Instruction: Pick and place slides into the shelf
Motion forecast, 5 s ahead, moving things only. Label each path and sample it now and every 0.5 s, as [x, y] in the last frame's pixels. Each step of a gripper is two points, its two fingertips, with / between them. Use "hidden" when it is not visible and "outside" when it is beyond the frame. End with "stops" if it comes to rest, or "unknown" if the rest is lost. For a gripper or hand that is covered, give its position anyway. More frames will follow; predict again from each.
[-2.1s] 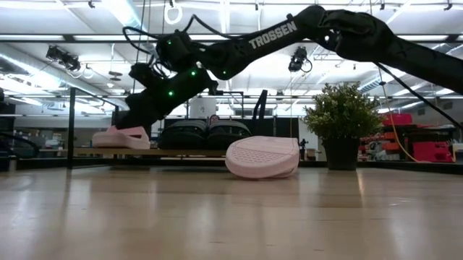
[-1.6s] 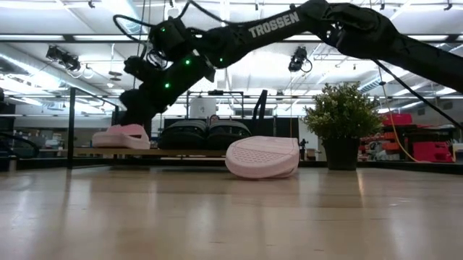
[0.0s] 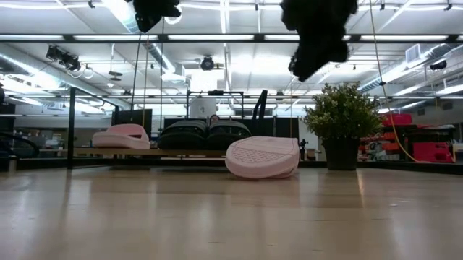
pink slide sandal: [263, 157] [263, 157] [263, 157] [263, 157] [266, 154] [280, 141] [286, 118] [261, 54] [229, 12] [196, 4] [173, 2]
robot's left gripper: [178, 16]/[177, 5] [189, 5]/outside [189, 4]/outside [190, 3]/outside [190, 3]/outside [190, 3]/outside [190, 3]/outside outside outside outside outside
robot's right gripper: [295, 76]/[300, 81] [307, 112]/[318, 119] [305, 122]/[323, 138] [296, 126]/[315, 145] [283, 141]/[300, 159] [280, 146]/[285, 153] [296, 87]/[300, 94] outside outside outside outside

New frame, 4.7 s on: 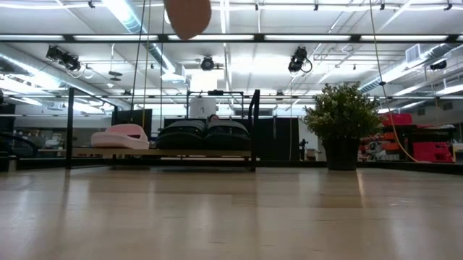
pink slide sandal: [185, 1] [165, 2] [162, 12] [155, 31] [156, 32] [149, 40] [162, 53] [168, 70] [165, 92] [160, 108] [158, 112]
robot's left gripper: outside outside outside outside [147, 12]/[145, 10] [142, 18]/[141, 18] [151, 22]/[150, 23] [165, 48]/[164, 49] [162, 70]/[161, 72] [157, 91]/[157, 94] [154, 99]/[154, 102]
robot's right gripper: outside outside outside outside outside [159, 8]/[167, 2] outside/[194, 1] outside stops

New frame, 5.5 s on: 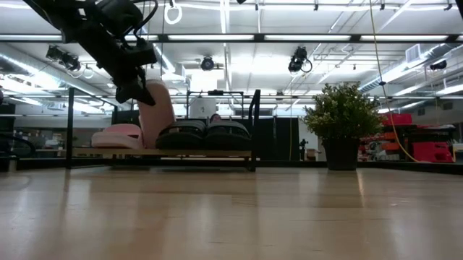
pink slide sandal: [156, 116] [155, 115] [154, 115] [153, 115] [152, 114] [151, 113] [150, 115] [148, 118] [145, 120] [143, 122] [141, 125]
pink slide sandal: [120, 137] [120, 137] [119, 137] [117, 137] [116, 137] [116, 137] [116, 137] [114, 137] [112, 136] [110, 136] [108, 136]
robot's left gripper: [153, 99]/[153, 102] [154, 97]/[155, 100] [152, 98]/[152, 101] [148, 101]/[148, 104] [148, 94]/[148, 97] [148, 96]/[147, 99] [147, 99]/[146, 102] [143, 106]/[142, 109] [140, 110]/[139, 113] [139, 112]/[137, 115] [134, 120]/[131, 121]

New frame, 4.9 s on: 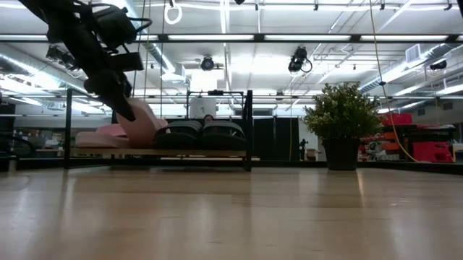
pink slide sandal: [141, 124] [140, 127] [138, 129] [137, 133] [137, 136] stops
robot's left gripper: [136, 117]/[133, 118] [133, 127]/[132, 128] [136, 126]/[132, 127] [133, 127]/[127, 130] [128, 129]/[123, 131] [129, 127]/[125, 131] [147, 76]/[147, 70] [156, 16]/[156, 12] outside outside [129, 24]/[129, 24]
robot's right gripper: outside outside outside outside outside outside outside/[200, 6] [208, 7]/[208, 8] [231, 12]/[231, 12] outside [341, 12]/[341, 12]

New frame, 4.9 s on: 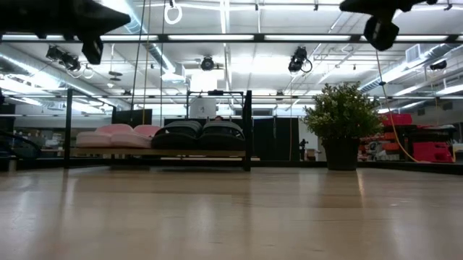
robot's left gripper: [130, 19]/[130, 19] [125, 32]/[125, 32] [126, 37]/[125, 36] [126, 42]/[126, 42] [127, 44]/[126, 43] [127, 47]/[127, 46] [128, 59]/[127, 59] [127, 57]/[127, 57] [122, 55]/[119, 53] [116, 49]/[108, 43] [116, 51]/[109, 46]
robot's right gripper: [339, 6]/[339, 6] [342, 22]/[342, 22] [343, 24]/[343, 24] [362, 40]/[362, 40] [359, 50]/[359, 50] [360, 55]/[360, 55] [364, 63]/[364, 63] [363, 74]/[363, 74] [367, 73]/[366, 73] stops

